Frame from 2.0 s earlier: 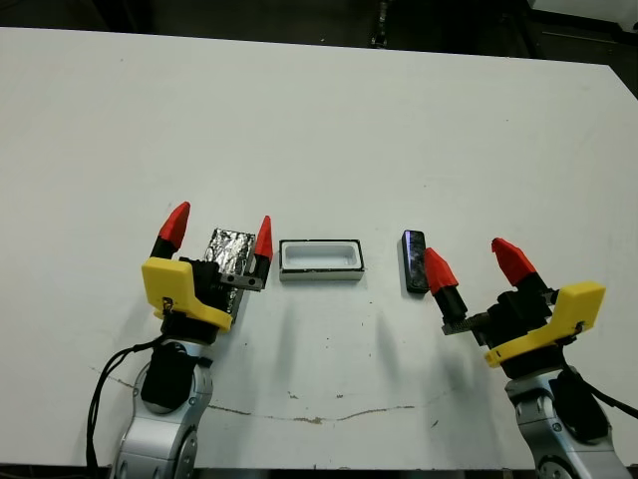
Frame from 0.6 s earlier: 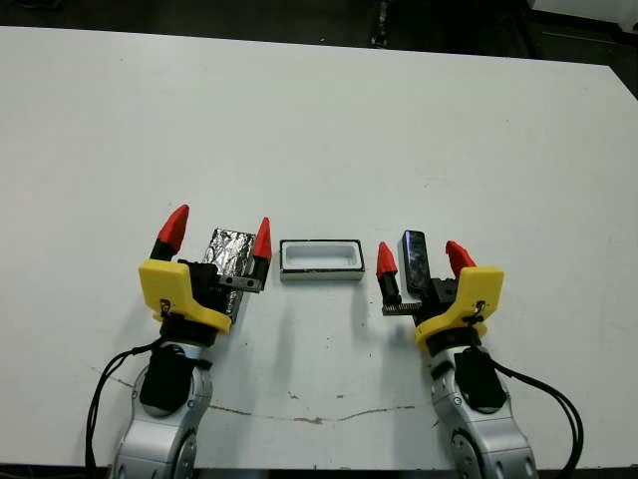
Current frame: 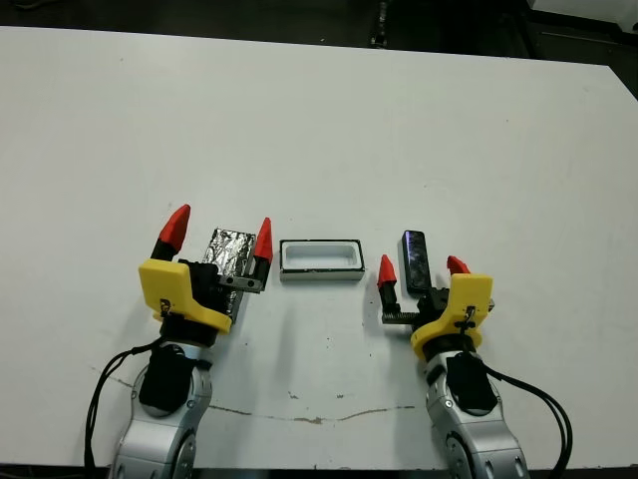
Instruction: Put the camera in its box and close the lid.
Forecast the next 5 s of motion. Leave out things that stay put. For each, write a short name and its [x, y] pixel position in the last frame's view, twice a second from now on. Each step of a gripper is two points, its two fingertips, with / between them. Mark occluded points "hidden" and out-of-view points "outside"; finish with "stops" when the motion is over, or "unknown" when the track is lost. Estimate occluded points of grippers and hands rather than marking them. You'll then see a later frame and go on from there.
small black camera: [416, 261] [416, 261] [416, 262] [421, 255] [434, 218] [448, 181] [403, 193] [353, 234] [332, 244] [330, 245] [321, 253]
right gripper: [384, 255]/[450, 256] [390, 262]/[451, 265] [400, 263]/[441, 266] [412, 257]/[436, 258] [428, 226]/[452, 221] [445, 196]/[468, 185] [404, 203]/[417, 185] [359, 241]/[360, 221] [342, 251]/[340, 231] [339, 252]/[337, 231] [333, 261]/[330, 238]

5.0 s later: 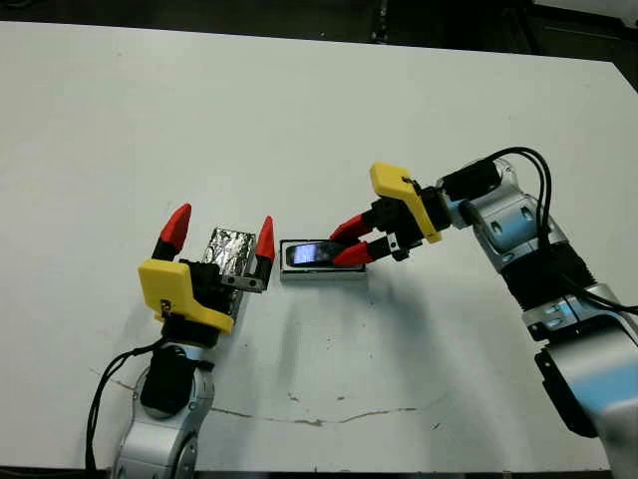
left gripper: [188, 205]/[269, 217] [190, 205]/[269, 217] [190, 205]/[270, 217] [188, 205]/[268, 218] [177, 203]/[259, 218] [178, 207]/[258, 228] [183, 215]/[260, 239] [186, 224]/[262, 248] [186, 239]/[258, 258] [185, 250]/[254, 264] [193, 252]/[252, 265]
right gripper: [333, 261]/[330, 238] [330, 264]/[327, 242] [324, 267]/[320, 239] [331, 273]/[329, 225] [372, 240]/[403, 198] [414, 240]/[450, 219] [436, 248]/[459, 241] [444, 247]/[454, 243] stops

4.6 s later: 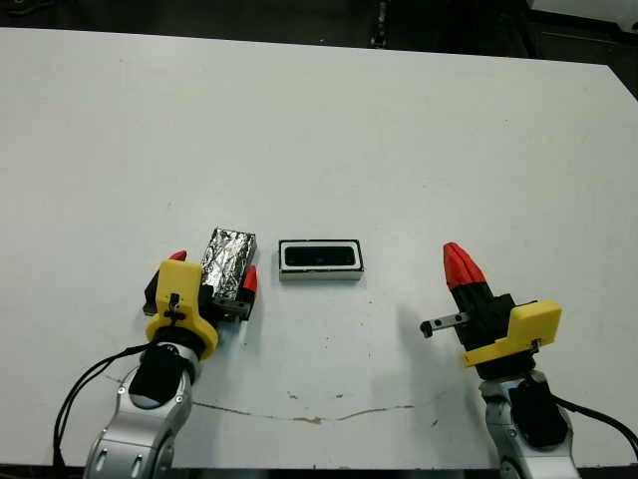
shiny black box lid: [224, 273] [223, 270] [222, 266] [233, 233] [242, 220] [253, 226] [256, 224] [265, 229] [279, 238] [293, 247] [302, 248]
left gripper: [185, 251]/[253, 265] [194, 252]/[251, 265] [203, 253]/[249, 264] [221, 215]/[261, 243] [236, 199]/[260, 238] [248, 207]/[268, 244] [250, 207]/[271, 239] [259, 213]/[279, 247] [271, 223]/[289, 263] [283, 233]/[300, 279] [292, 233]/[307, 281]

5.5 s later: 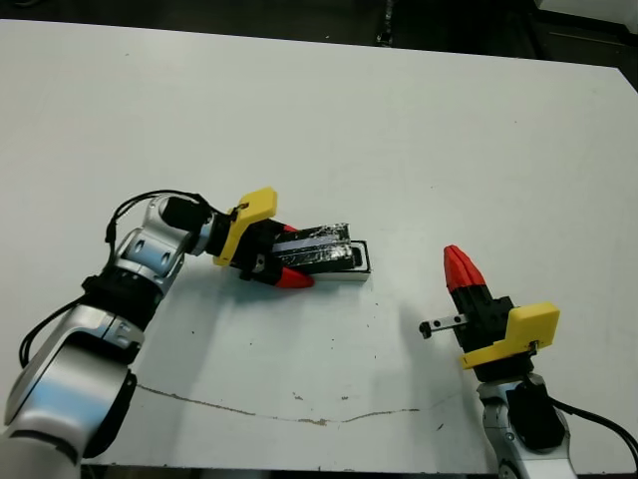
shiny black box lid: [310, 249] [322, 251] [333, 252] [338, 255] [337, 258] [333, 258] [324, 256] stops
left gripper: [300, 233]/[314, 282] [311, 233]/[323, 283] [322, 233]/[332, 284] [334, 233]/[341, 285] [343, 233]/[346, 288] [327, 232]/[332, 289] [291, 230]/[298, 287] [253, 215]/[269, 266] [235, 176]/[249, 227] [286, 138]/[305, 167] [324, 189]/[326, 196]

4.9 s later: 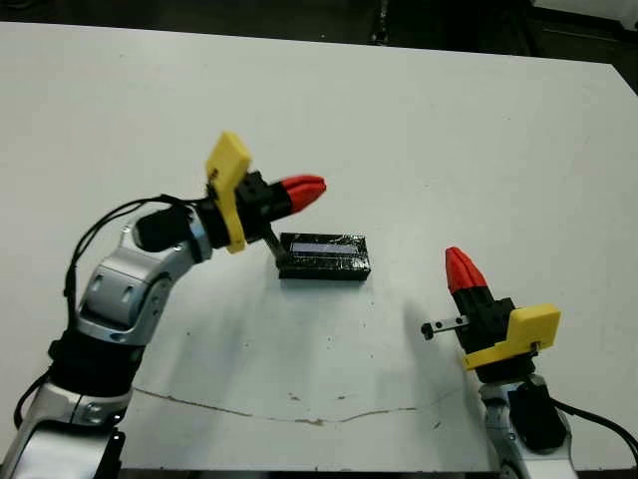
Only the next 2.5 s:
left gripper: [323, 180]/[326, 187] [326, 228]/[328, 234] [321, 235]/[323, 240] [294, 231]/[297, 236] [240, 218]/[245, 221] [207, 211]/[213, 213]
right gripper: [448, 249]/[455, 246] [448, 250]/[455, 247] [448, 251]/[455, 248] [453, 248]/[460, 245] [466, 238]/[473, 236] [475, 232]/[481, 230]

